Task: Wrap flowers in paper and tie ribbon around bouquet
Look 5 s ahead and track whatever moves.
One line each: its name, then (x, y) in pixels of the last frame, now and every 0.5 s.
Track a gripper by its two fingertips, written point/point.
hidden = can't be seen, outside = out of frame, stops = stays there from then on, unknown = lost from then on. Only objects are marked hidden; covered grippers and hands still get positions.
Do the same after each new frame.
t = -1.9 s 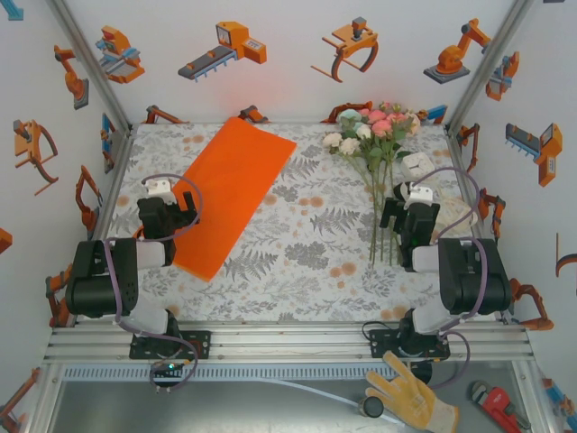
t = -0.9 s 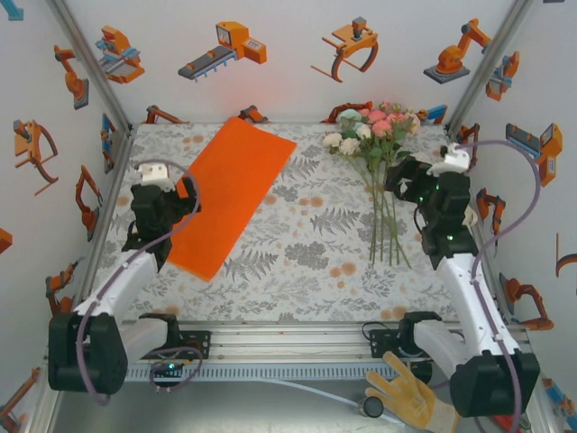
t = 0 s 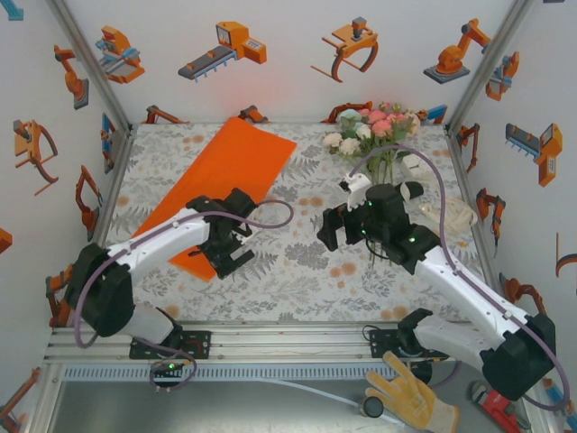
orange wrapping paper: (217, 197) (217, 197) (217, 197) (216, 198) (213, 200) (213, 203) (221, 210) (264, 226) (274, 224) (272, 221) (269, 219)
robot's left gripper: (213, 239)/(232, 264) (217, 248)/(229, 268) (215, 253)/(223, 266) (222, 250)/(222, 250) (146, 185)/(146, 185) (119, 187)/(119, 187) (95, 197)/(95, 197) (103, 215)/(103, 215) (236, 200)/(260, 195) (273, 236)/(293, 239) (276, 235)/(294, 252)
robot's right gripper: (318, 221)/(345, 208) (322, 223)/(350, 209) (323, 223)/(352, 209) (327, 217)/(357, 209) (268, 225)/(290, 225) (218, 210)/(218, 210) (257, 220)/(257, 220) (323, 239)/(323, 239) (312, 233)/(312, 233) (305, 229)/(305, 229) (304, 229)/(304, 229)

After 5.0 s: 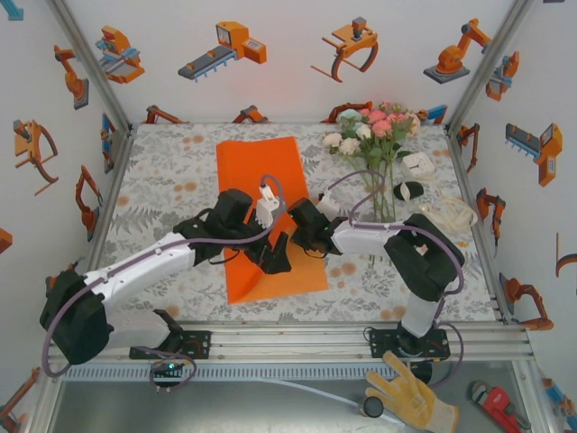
orange wrapping paper: (269, 219) (256, 212) (250, 213) (251, 224) (251, 226) (252, 227) (254, 227) (256, 223) stops
robot's left gripper: (276, 235)/(294, 252) (213, 209)/(213, 209) (146, 263)/(150, 259) (153, 227)/(172, 213) (207, 214)/(225, 206) (198, 194)/(213, 185) (196, 197)/(213, 187) (202, 195)/(217, 188) (199, 184)/(219, 174) (234, 189)/(257, 192) (231, 208)/(257, 213)
robot's right gripper: (304, 229)/(304, 229) (316, 235)/(316, 235) (331, 245)/(331, 245) (315, 216)/(324, 219) (317, 205)/(325, 206) (320, 231)/(326, 234) (324, 212)/(334, 215) (327, 215)/(336, 218) (337, 198)/(353, 203) (367, 174)/(386, 175) (371, 180)/(383, 180)

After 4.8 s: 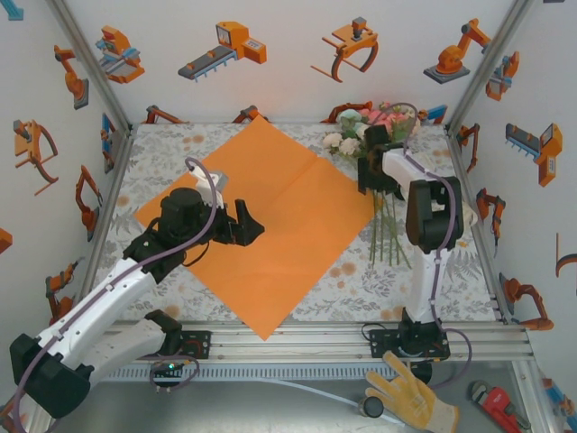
pink flower stem: (380, 182) (380, 182) (379, 182) (379, 174) (380, 158) (355, 150) (300, 152) (270, 164) (259, 173) (249, 166) (255, 188)
cream multi-bloom flower stem: (365, 191) (365, 191) (368, 190) (369, 182) (370, 166) (349, 184) (334, 202) stops
white rose stem: (376, 191) (376, 191) (375, 191) (376, 183) (376, 169) (366, 202) (360, 228) stops
pale blue flower stem: (373, 182) (373, 182) (371, 183) (371, 177) (369, 175) (372, 190) (375, 199) stops
pink flower stem: (383, 179) (383, 179) (381, 179) (381, 177) (381, 184) (378, 192) stops
robot's left gripper: (232, 206)/(257, 211) (231, 208)/(257, 213) (229, 208)/(257, 213) (227, 208)/(255, 213) (211, 204)/(242, 206) (205, 207)/(236, 207) (183, 214)/(214, 206) (168, 223)/(199, 211) stops
robot's right gripper: (368, 182)/(385, 181) (370, 182)/(382, 181) (372, 183)/(376, 182) (370, 175)/(374, 175) (372, 144)/(377, 144) (361, 129)/(361, 129) (305, 129)/(305, 129) (261, 152)/(261, 152) (251, 169)/(251, 169) (249, 166)/(249, 166) (244, 192)/(255, 189)

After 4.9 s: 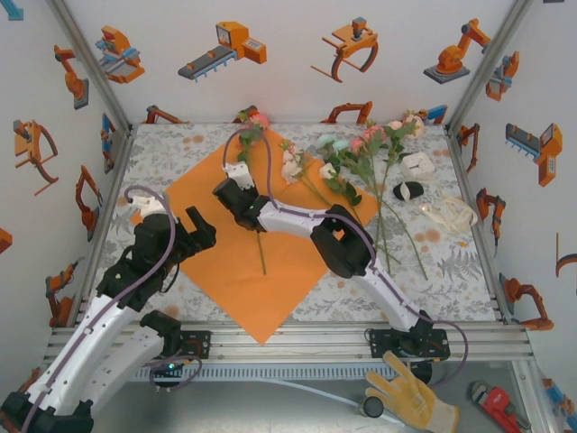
cream multi-bloom flower stem: (334, 202) (334, 202) (334, 202) (334, 202) (339, 200) (335, 186) (295, 158) (266, 160) (258, 176) stops
white rose stem: (360, 228) (360, 228) (360, 228) (360, 228) (357, 227) (346, 216) (299, 189) (269, 189) (262, 203) stops
robot's left gripper: (170, 226)/(201, 214) (182, 222)/(212, 213) (198, 217)/(226, 213) (198, 217)/(225, 213) (198, 217)/(225, 213) (198, 217)/(226, 213) (193, 216)/(221, 211) (190, 219)/(218, 214) (191, 220)/(219, 214) (211, 215)/(237, 217) (228, 214)/(253, 224)
robot's right gripper: (246, 192)/(254, 190) (279, 161)/(312, 151) (338, 215)/(360, 208) (347, 218)/(359, 214) (354, 217)/(355, 216) (347, 201)/(347, 201) (304, 166)/(304, 166) (266, 182)/(266, 182) (262, 189)/(270, 188) (296, 154)/(318, 151) (372, 169)/(394, 170)

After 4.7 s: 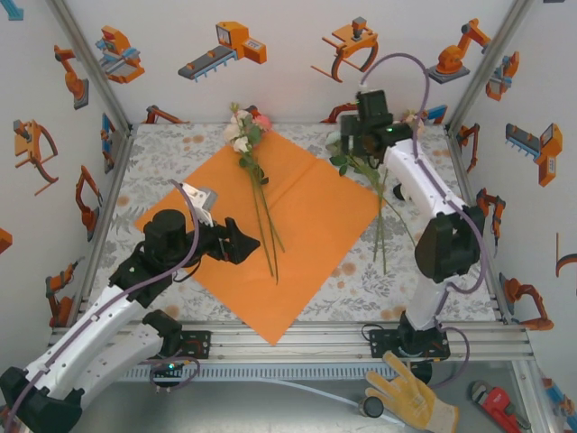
pale blue flower stem: (377, 199) (377, 199) (376, 199) (375, 199) (374, 185) (317, 163) (277, 165) (262, 181) (260, 186) stops
pink flower stem: (378, 193) (378, 193) (379, 193) (381, 192) (381, 180) (325, 156) (284, 158) (282, 174) (290, 181) stops
robot's left gripper: (228, 217)/(252, 225) (225, 213)/(251, 223) (221, 211)/(248, 221) (221, 210)/(247, 220) (220, 210)/(247, 219) (214, 209)/(242, 217) (194, 213)/(225, 216) (194, 213)/(226, 216) (195, 213)/(226, 216) (216, 214)/(242, 223) (223, 213)/(247, 227)
robot's right gripper: (350, 136)/(375, 136) (371, 172)/(392, 173) (373, 175)/(384, 176) (379, 176)/(379, 176) (383, 160)/(383, 160) (331, 135)/(331, 135) (270, 142)/(270, 142) (263, 152)/(270, 151) (264, 140)/(284, 139) (384, 131)/(403, 137) (385, 163)/(397, 167)

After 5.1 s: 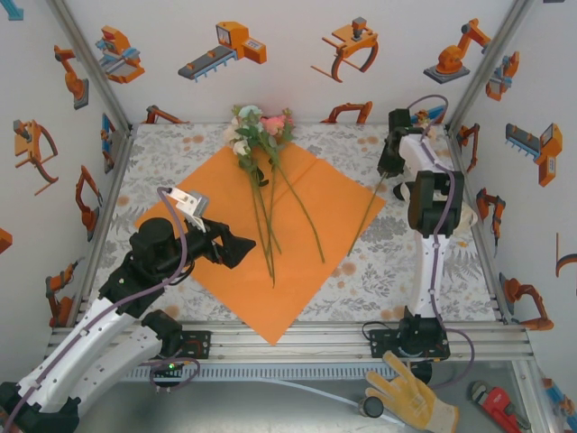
peach flower stem: (387, 181) (381, 177) (305, 135) (268, 162) stops
robot's left gripper: (223, 213)/(247, 226) (218, 212)/(245, 223) (200, 211)/(230, 217) (189, 215)/(220, 219) (190, 215)/(221, 219) (188, 223)/(220, 221) (177, 230)/(208, 220) (181, 232)/(210, 221) stops
robot's right gripper: (387, 165)/(393, 167) (384, 154)/(384, 154) (302, 120)/(302, 120) (263, 153)/(265, 153) (261, 141)/(274, 142) (281, 185)/(297, 177) (266, 324)/(267, 305) (279, 333)/(275, 313) (281, 332)/(277, 315) (285, 321)/(280, 302) (286, 326)/(280, 307)

